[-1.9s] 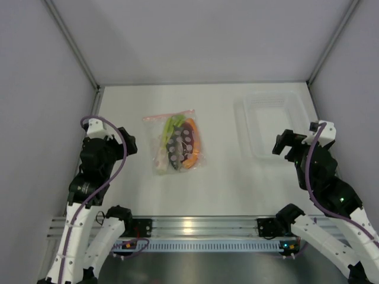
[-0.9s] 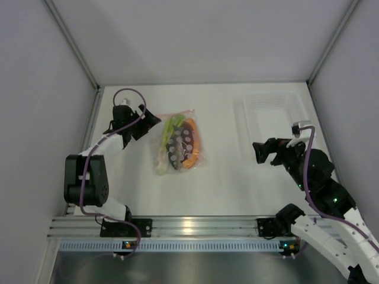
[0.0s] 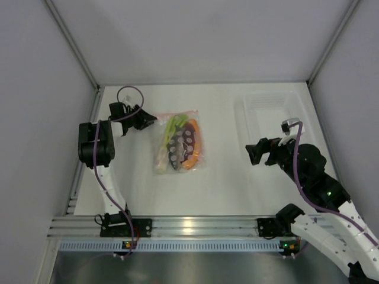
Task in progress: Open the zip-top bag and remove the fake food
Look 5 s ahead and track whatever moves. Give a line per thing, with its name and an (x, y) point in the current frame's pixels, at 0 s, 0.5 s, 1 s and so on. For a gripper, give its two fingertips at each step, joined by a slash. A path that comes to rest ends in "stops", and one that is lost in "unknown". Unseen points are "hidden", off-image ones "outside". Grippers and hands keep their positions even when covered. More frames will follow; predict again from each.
clear zip-top bag: (178, 141) (188, 131) (194, 119) (197, 121) (204, 133) (205, 136) (205, 136) (212, 132) (203, 134) (206, 132) (207, 132)
green fake celery: (168, 141) (180, 129) (192, 123) (197, 128) (204, 141) (205, 143) (206, 143) (214, 138) (206, 139) stops
gray fake fish: (175, 149) (181, 142) (192, 133) (196, 139) (203, 153) (204, 155) (204, 156) (213, 152) (203, 151) (207, 149) (208, 150)
orange and dark red fake meat slice: (191, 144) (198, 140) (204, 133) (209, 137) (216, 151) (217, 154) (218, 153) (225, 152) (215, 154) (220, 151) (221, 150)
robot's left gripper: (154, 122)/(157, 119) (173, 107)/(173, 107) (188, 98)/(188, 98) (188, 95)/(188, 95) (197, 110)/(197, 110) (198, 111)/(198, 111) (197, 110)/(197, 110) (199, 106)/(199, 106) stops
robot's right gripper: (246, 145)/(268, 140) (245, 145)/(267, 140) (246, 149)/(267, 144) (245, 152)/(263, 142) (243, 147)/(260, 134) (235, 138)/(247, 122) (245, 132)/(248, 119) (249, 134)/(250, 123) (256, 136)/(258, 129) (256, 135)/(262, 119) (256, 130)/(267, 115)

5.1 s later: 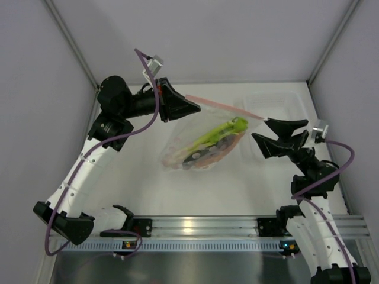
clear zip-top bag: (207, 133) (207, 131) (209, 131) (211, 127) (215, 125) (212, 124) (208, 130) (202, 137) (200, 139) stops
green fake celery: (207, 139) (208, 138) (209, 139) (213, 134) (216, 129) (214, 127) (207, 130) (199, 136) (198, 139) stops
gray fake fish: (207, 150) (207, 150) (206, 153) (210, 148) (215, 144) (211, 143) (213, 149) (208, 152) (208, 154) stops
orange and dark red fake meat slice: (220, 151) (220, 150) (221, 153) (226, 149) (229, 146) (226, 144) (227, 142) (219, 146) (219, 149) stops
robot's left gripper: (200, 107)/(200, 107) (200, 106)/(200, 106) (201, 104)/(201, 104) (201, 96)/(201, 96) (200, 91)/(200, 91) (198, 90)/(198, 90) (172, 95)/(179, 93) (198, 110)/(201, 123) (208, 111)/(207, 120) (209, 115)/(208, 122) (211, 120)/(210, 123)
robot's right gripper: (254, 131)/(263, 117) (248, 130)/(250, 122) (250, 127)/(251, 120) (252, 129)/(252, 126) (253, 125)/(253, 125) (248, 121)/(248, 121) (220, 111)/(220, 111) (202, 121)/(202, 120) (203, 126)/(203, 125) (204, 129)/(204, 128) (204, 129)/(204, 129)

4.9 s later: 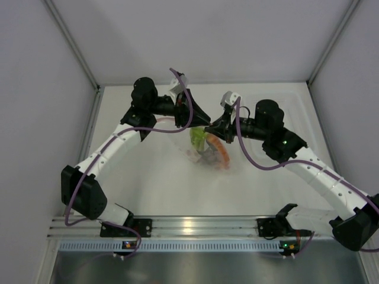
clear zip-top bag: (201, 142) (201, 142) (204, 145) (208, 145) (209, 146) (210, 149) (210, 152) (210, 154) stops
green fake celery: (198, 141) (198, 142) (201, 144) (206, 142) (207, 142) (207, 145) (207, 148) (206, 150) stops
gray fake fish: (208, 156) (208, 156) (211, 156) (210, 159) (209, 161) (210, 163) stops
orange and dark red fake meat slice: (219, 151) (219, 151) (222, 151) (226, 156) (226, 158) (226, 160) (226, 162) stops
robot's left gripper: (211, 119)/(210, 122) (210, 122)/(210, 123) (210, 125)/(210, 126) (190, 116)/(190, 117) (172, 114)/(172, 114) (186, 109)/(189, 123) (193, 101)/(197, 120) (197, 109)/(200, 126) (198, 116)/(200, 129) (198, 117)/(200, 129) (199, 120)/(201, 129)
robot's right gripper: (204, 129)/(204, 129) (204, 129)/(205, 129) (213, 130)/(213, 130) (225, 132)/(225, 131) (228, 132)/(229, 131) (226, 138)/(226, 137) (225, 143)/(225, 143) stops

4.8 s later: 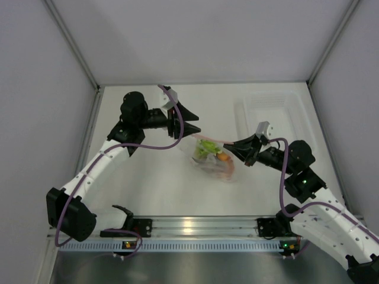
robot's left gripper: (199, 118)/(201, 129) (199, 123)/(200, 130) (200, 124)/(201, 134) (200, 124)/(201, 134) (198, 123)/(200, 132) (197, 122)/(199, 131) (198, 125)/(200, 134) (196, 122)/(199, 130) (193, 122)/(196, 130) (194, 126)/(196, 133) (199, 128)/(200, 134)

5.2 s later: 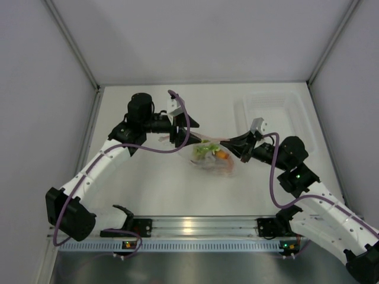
clear zip-top bag: (205, 154) (205, 153) (204, 151) (205, 140) (192, 125) (195, 125) (199, 126) (204, 130) (203, 132) (202, 138) (200, 145)
green fake celery: (204, 150) (203, 150) (201, 147) (199, 138) (191, 129) (194, 131) (198, 135) (206, 140) (206, 143) (201, 150) (199, 156)
gray fake fish: (209, 162) (209, 160) (208, 159) (204, 151) (195, 133) (198, 134) (199, 135) (197, 135) (195, 136) (194, 139) (194, 143)
orange and dark red fake meat slice: (224, 160) (224, 160) (223, 159) (218, 147) (202, 124) (203, 122) (204, 122) (206, 124) (204, 126) (205, 133) (205, 139)
robot's left gripper: (200, 127)/(201, 140) (199, 127)/(200, 136) (199, 130)/(199, 130) (196, 114)/(196, 114) (184, 100)/(184, 100) (196, 101)/(196, 101) (205, 104)/(205, 104) (192, 105)/(192, 105) (194, 107)/(194, 107) (214, 115)/(214, 115) (223, 127)/(223, 127)
robot's right gripper: (221, 141)/(221, 140) (221, 140)/(221, 140) (220, 140)/(220, 139) (222, 125)/(227, 121) (212, 116)/(220, 117) (202, 110)/(211, 113) (216, 112)/(218, 112) (241, 123)/(241, 123) (238, 125)/(244, 126) (229, 127)/(235, 125) (214, 150)/(221, 146)

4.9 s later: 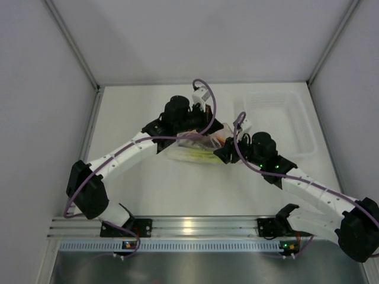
clear zip-top bag: (200, 144) (200, 146) (198, 147) (201, 147) (201, 148) (200, 147) (198, 146) (197, 146) (193, 150) (189, 151) (184, 147)
green fake celery: (198, 156) (200, 155) (198, 156) (202, 156) (205, 158) (203, 156) (199, 154) (197, 153) (194, 160) (190, 163) (185, 158)
gray fake fish: (194, 143) (193, 143) (191, 143) (196, 144) (198, 146) (197, 144) (194, 142) (192, 140) (188, 146) (183, 150) (177, 146)
orange and dark red fake meat slice: (205, 139) (204, 139) (204, 141) (207, 141) (207, 141) (205, 140) (201, 139) (200, 138) (195, 142) (194, 143) (199, 141)
robot's left gripper: (223, 126)/(223, 126) (218, 131)/(218, 131) (218, 130)/(218, 130) (220, 128)/(220, 128) (223, 131)/(223, 131) (214, 130)/(214, 130) (210, 130)/(210, 130) (208, 130)/(208, 130) (209, 124)/(209, 124) (211, 132)/(211, 132) (203, 128)/(203, 128)
robot's right gripper: (214, 151)/(221, 147) (217, 145)/(224, 141) (218, 140)/(223, 137) (215, 147)/(221, 143) (213, 147)/(223, 140) (213, 147)/(224, 138) (212, 144)/(220, 138) (213, 141)/(213, 140) (207, 146)/(207, 145) (209, 142)/(209, 142) (218, 143)/(219, 142)

